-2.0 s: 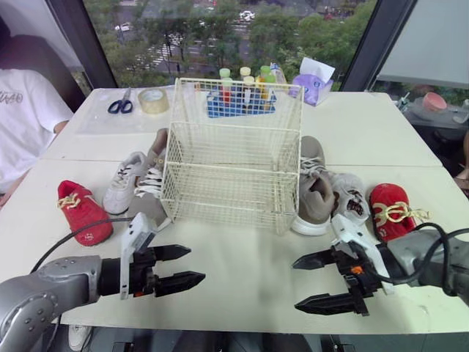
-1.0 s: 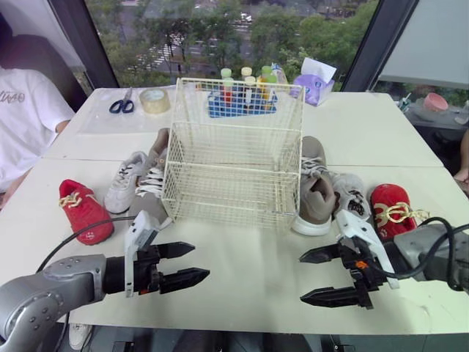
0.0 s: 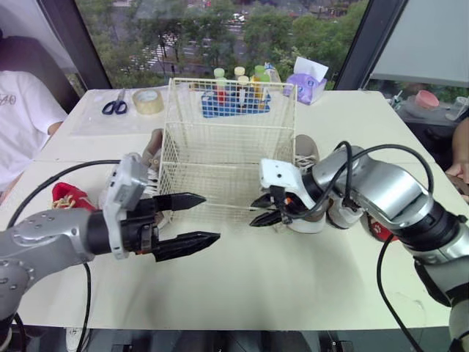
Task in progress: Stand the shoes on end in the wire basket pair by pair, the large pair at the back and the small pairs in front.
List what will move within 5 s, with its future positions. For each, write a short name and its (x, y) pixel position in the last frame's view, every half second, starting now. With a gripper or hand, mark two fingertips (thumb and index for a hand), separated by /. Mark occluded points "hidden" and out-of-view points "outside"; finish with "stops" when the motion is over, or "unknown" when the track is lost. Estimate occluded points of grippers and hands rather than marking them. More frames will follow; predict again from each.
large grey sneaker: (308, 185) (299, 183) (300, 184) (301, 183) (300, 183) (302, 168) (288, 99) (238, 36) (198, 46) (179, 44) (159, 25)
large grey sneaker: (148, 185) (137, 187) (139, 185) (141, 185) (142, 186) (142, 185) (140, 185) (136, 185) stops
small white sneaker: (342, 201) (334, 198) (337, 198) (338, 198) (335, 197) stops
small white sneaker: (119, 185) (110, 187) (112, 185) (115, 185) (116, 185) (117, 184) (112, 184) (107, 184) stops
small red shoe: (385, 213) (376, 208) (379, 208) (380, 208) (378, 208) (380, 208) (379, 205) (376, 204) stops
cream wire basket: (229, 155) (217, 149) (218, 147) (220, 148) (220, 148) (221, 147) (217, 145) (214, 145) stops
left gripper: (207, 199)/(221, 235) (213, 197)/(227, 232) (212, 197)/(224, 229) (217, 202)/(232, 232) (221, 210)/(236, 240) (217, 189)/(231, 216) (170, 95)/(184, 109) (116, 0)/(126, 3) (130, 9)/(128, 11) (127, 24)/(128, 16) (118, 16)/(115, 6)
right gripper: (250, 205)/(248, 224) (243, 197)/(242, 207) (245, 151)/(242, 182) (312, 137)/(283, 156) (310, 177)/(289, 182) (304, 173)/(296, 174) (306, 92)/(297, 101) (282, 24)/(275, 41) (253, 48)/(245, 75) (247, 33)/(233, 76) (228, 12)/(216, 28)

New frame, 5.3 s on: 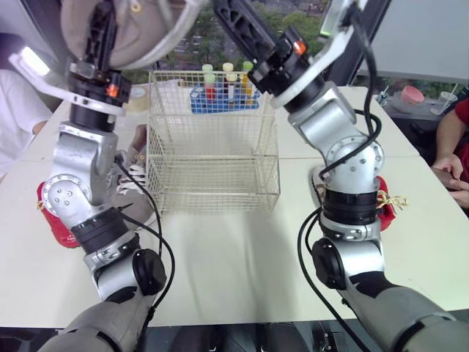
large grey sneaker: (147, 13) (156, 26) (185, 18) (209, 30) (218, 61) (224, 87) (216, 88) (221, 89) (222, 89) (222, 88) (227, 88)
large grey sneaker: (136, 183) (136, 183) (136, 183) (137, 183) (136, 183) (135, 184) (132, 185) (139, 182) (140, 179) (121, 137) (97, 67)
small white sneaker: (107, 182) (107, 182) (108, 182) (108, 182) (107, 182) (106, 183) (103, 184) (110, 181) (111, 178) (110, 176) (113, 173)
left gripper: (114, 11)/(108, 0) (134, 27)/(130, 18) (155, 82)/(160, 76) (167, 127)/(181, 126) (164, 146)/(184, 149) (151, 155)/(177, 161) (97, 123)/(130, 131) (101, 125)/(126, 129) (131, 137)/(143, 139) outside outside
right gripper: (216, 0)/(207, 0) (213, 0)/(205, 0) (245, 0)/(238, 0) (268, 11)/(259, 18) (269, 29)/(257, 47) (268, 49)/(253, 77) (258, 73)/(241, 105) (233, 98)/(215, 137) (253, 120)/(237, 164) (279, 115)/(264, 157) (286, 93)/(267, 132)
human hand on the right: (456, 176)/(438, 171) (463, 183)/(442, 174) (465, 182)/(444, 174) outside outside outside (451, 167)/(435, 165) (458, 175)/(442, 172) outside outside outside

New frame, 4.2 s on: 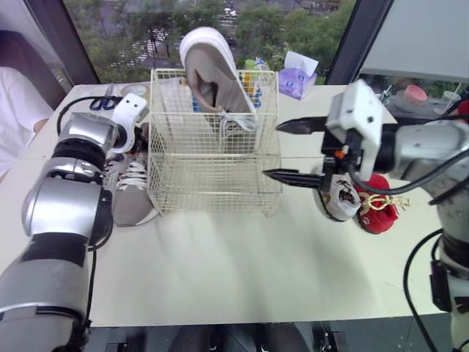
large grey sneaker: (218, 88) (224, 88) (229, 87) (236, 88) (243, 89) (248, 89) (249, 89) (250, 89) (254, 89) (260, 89) (267, 88)
large grey sneaker: (136, 179) (112, 109) (87, 39) (107, 19) (156, 32) (187, 41) (191, 43) (195, 45) (200, 54) (207, 67) (214, 80)
small white sneaker: (337, 193) (340, 194) (343, 195) (346, 196) (350, 198) (353, 199) (353, 199) (353, 199) (352, 199) stops
small white sneaker: (108, 178) (112, 175) (115, 171) (118, 170) (123, 170) stops
small red shoe: (375, 203) (379, 205) (382, 207) (386, 209) (390, 212) (393, 213) (393, 213) (393, 213) (392, 213) stops
cream wire basket: (215, 142) (219, 142) (223, 142) (229, 142) (235, 143) stops
left gripper: (141, 139)/(148, 142) outside outside outside outside (169, 4)/(187, 8) (178, 4)/(195, 8) (187, 4)/(203, 9) (192, 17)/(212, 22) (194, 39)/(220, 45) (196, 61)/(228, 67)
right gripper: (275, 128)/(262, 172) (282, 106)/(265, 147) (289, 84)/(269, 122) (301, 70)/(278, 108) (316, 63)/(290, 100) (324, 58)/(296, 96) (323, 59)/(294, 96) (322, 60)/(292, 95) (320, 66)/(291, 101) (318, 76)/(290, 111) (315, 86)/(289, 120)

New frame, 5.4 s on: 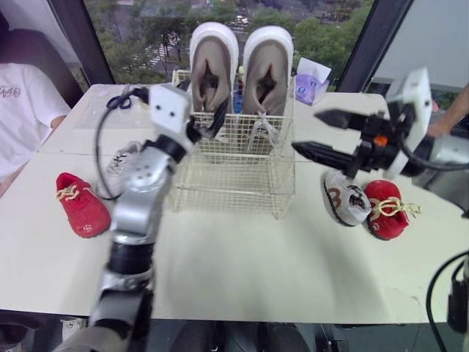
large grey sneaker: (267, 87) (267, 89) (264, 93) (262, 94) (259, 89) (256, 89) (254, 89) (251, 89) (249, 89) stops
large grey sneaker: (213, 85) (215, 87) (213, 92) (211, 92) (205, 89) (202, 89) (199, 89) (197, 89) stops
small white sneaker: (347, 197) (347, 198) (344, 199) (342, 199) (383, 57) (290, 47) (242, 35) (224, 24) (205, 12) (212, 17) (236, 34)
small white sneaker: (121, 170) (123, 172) (124, 175) (122, 176) (120, 176) (115, 177) (113, 177) stops
small red shoe: (386, 210) (385, 210) (384, 210) (383, 211) (387, 207) (383, 206) (380, 205) (378, 205) (375, 204) stops
cream wire basket: (233, 142) (234, 144) (231, 147) (229, 147) (226, 146) (223, 145) (221, 145) (219, 145) (217, 145) stops
left gripper: (188, 79)/(227, 100) (199, 158)/(221, 183) (225, 208)/(244, 236) (227, 199)/(248, 227) (180, 110)/(189, 114) (170, 31)/(184, 39) (166, 0)/(177, 7) (166, 0)/(170, 4) (167, 0)/(163, 1) (175, 27)/(174, 26) (189, 72)/(198, 70)
right gripper: (314, 114)/(291, 144) (363, 155)/(328, 163) (366, 191)/(335, 199) (350, 206)/(339, 206) (388, 84)/(380, 88) (315, 62)/(305, 85) (289, 43)/(283, 67) (294, 25)/(297, 39) (300, 7)/(310, 11) (300, 0)/(308, 0) (298, 0)/(297, 0)
human hand on the right: (441, 139)/(428, 137) (438, 149)/(421, 147) (434, 150)/(418, 147) (432, 152)/(416, 150) outside outside outside outside (425, 141)/(410, 138) stops

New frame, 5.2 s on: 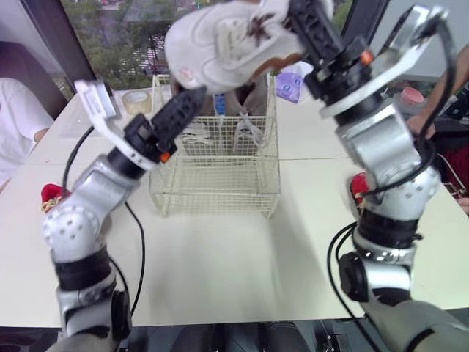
large grey sneaker: (246, 89) (248, 88) (250, 88) (251, 88) (257, 87) (257, 85) (258, 83) (263, 85) (269, 88) stops
large grey sneaker: (193, 89) (195, 88) (196, 88) (197, 87) (202, 86) (201, 84) (203, 81) (209, 83) (215, 85) stops
small white sneaker: (245, 40) (252, 90) (259, 139) (257, 147) (261, 148) (260, 148) (261, 146) (265, 147) (269, 148) stops
small white sneaker: (109, 177) (110, 178) (110, 178) (111, 177) (115, 175) (114, 177) (107, 165) (133, 115) (168, 79) (196, 129) (196, 140)
small red shoe: (372, 202) (374, 203) (375, 204) (378, 205) (385, 207) (385, 206) (386, 206) (388, 207) stops
cream wire basket: (215, 144) (216, 145) (217, 145) (219, 145) (223, 144) (222, 143) (223, 142) (228, 142) (233, 143) stops
left gripper: (195, 90)/(207, 87) (187, 127)/(206, 129) (179, 164)/(204, 171) (144, 150)/(172, 158) (95, 130)/(128, 140) (122, 152)/(138, 162) (114, 140)/(128, 151) (130, 87)/(150, 92) (158, 52)/(182, 50) (189, 113)/(213, 110) (184, 127)/(225, 136)
right gripper: (297, 0)/(292, 0) (276, 53)/(273, 65) (256, 106)/(254, 130) (275, 96)/(276, 138) (289, 117)/(302, 169) (292, 126)/(297, 177) (293, 133)/(297, 184) (288, 137)/(291, 179) (287, 138)/(288, 172) (305, 134)/(297, 168) (302, 139)/(295, 169)
human hand on the right: (424, 138)/(409, 136) (424, 139)/(410, 136) (424, 140)/(411, 137) outside (432, 142)/(418, 139) outside outside outside outside outside outside

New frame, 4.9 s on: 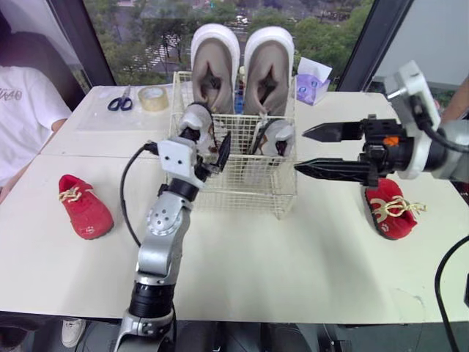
large grey sneaker: (268, 88) (267, 88) (263, 89) (261, 92) (260, 92) (257, 91) (252, 89) (250, 88) stops
large grey sneaker: (215, 86) (214, 86) (211, 88) (210, 92) (209, 91) (204, 90) (198, 88) (196, 87) stops
small white sneaker: (270, 148) (269, 148) (266, 149) (264, 150) (264, 150) (261, 150) (257, 149) stops
small white sneaker: (196, 140) (195, 140) (193, 141) (193, 144) (192, 144) (188, 143) (183, 143) stops
small red shoe: (390, 208) (389, 208) (385, 208) (384, 209) (383, 208) hidden hidden hidden hidden (194, 2) hidden
cream wire basket: (234, 144) (233, 144) (230, 145) (228, 147) (227, 147) (223, 147) (218, 146) stops
left gripper: (188, 128)/(230, 131) (185, 132)/(217, 159) (226, 172)/(247, 198) (239, 199)/(255, 225) (234, 199)/(252, 227) (198, 114)/(214, 131) (154, 0)/(165, 3) (160, 0)/(169, 2) (166, 0)/(173, 1) (158, 0)/(164, 0) (139, 0)/(147, 0)
right gripper: (301, 135)/(294, 166) (325, 154)/(312, 176) (404, 182)/(367, 185) (423, 219)/(384, 216) (392, 213)/(372, 212) outside outside outside outside (330, 0)/(311, 24) (308, 0)/(319, 0)
human hand on the right: outside (441, 146)/(425, 143) (435, 148)/(420, 146) (432, 149)/(418, 147) (432, 148)/(418, 146) (430, 145)/(416, 144) (427, 141)/(412, 141) (425, 140)/(410, 139) (423, 139)/(408, 138) (423, 136)/(409, 134) (425, 132)/(412, 130)

